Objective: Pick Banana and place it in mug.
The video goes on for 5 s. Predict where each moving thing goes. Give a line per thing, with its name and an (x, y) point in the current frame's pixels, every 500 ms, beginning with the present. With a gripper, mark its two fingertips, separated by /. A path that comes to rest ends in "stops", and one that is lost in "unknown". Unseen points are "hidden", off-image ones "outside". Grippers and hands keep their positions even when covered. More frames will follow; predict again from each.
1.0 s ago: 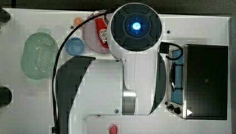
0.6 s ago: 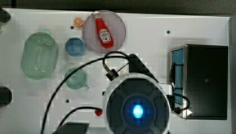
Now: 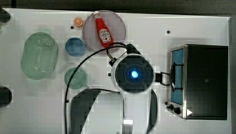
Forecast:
peeled yellow banana: hidden (122, 78) (122, 78) hidden hidden hidden hidden (88, 85) (76, 89) (75, 86) (77, 82)
gripper: (132, 83)/(118, 68) (134, 90)/(121, 79) (131, 83)/(118, 76) (126, 85)/(115, 80) (125, 80)/(119, 77) (130, 81)/(123, 78) (119, 70)/(110, 66) (90, 84)/(81, 83) (72, 88)/(64, 86) (75, 89)/(67, 87) (76, 88)/(63, 82)

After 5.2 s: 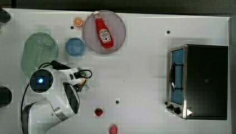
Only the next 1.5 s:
gripper: (77, 87)/(62, 80) (90, 82)/(74, 71) (120, 82)/(105, 62) (158, 95)/(146, 69)

